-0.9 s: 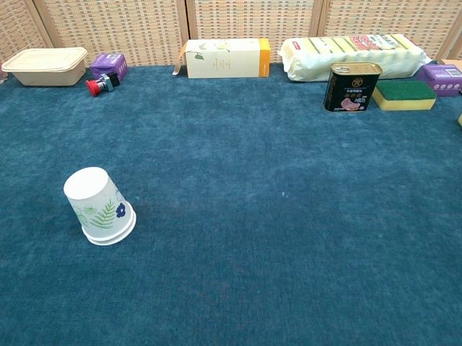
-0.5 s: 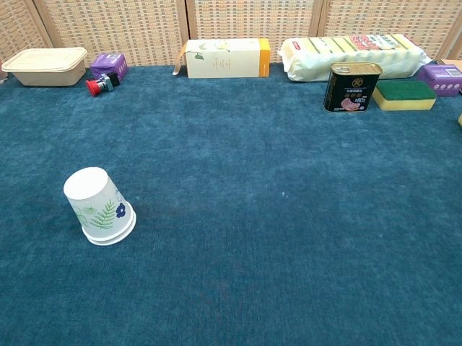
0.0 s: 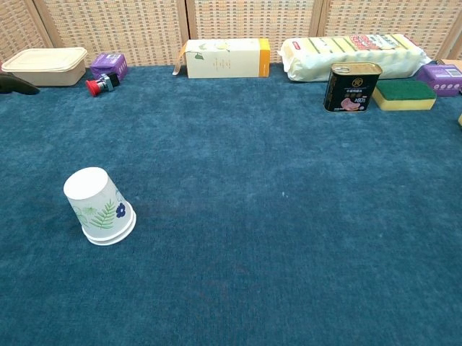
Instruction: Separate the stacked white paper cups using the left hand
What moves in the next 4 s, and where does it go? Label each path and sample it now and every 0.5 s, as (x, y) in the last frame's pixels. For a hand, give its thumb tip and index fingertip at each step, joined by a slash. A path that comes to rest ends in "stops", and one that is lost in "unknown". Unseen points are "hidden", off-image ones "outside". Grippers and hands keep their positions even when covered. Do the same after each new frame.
white floral paper cup: (99, 204) (99, 204) (99, 204) (100, 203) (85, 184) (14, 130) (25, 178) (81, 193) (84, 195)
white floral paper cup: (103, 209) (103, 209) (103, 209) (103, 209) (103, 209) (103, 209) (103, 209) (128, 215) (138, 219)
left robot hand: (0, 172)/(38, 92) (46, 199)/(103, 129) (72, 208)/(115, 159) (77, 204)/(107, 170) (59, 185)/(92, 149) outside (0, 182)/(20, 143) (62, 194)/(89, 161) (64, 197)/(92, 163)

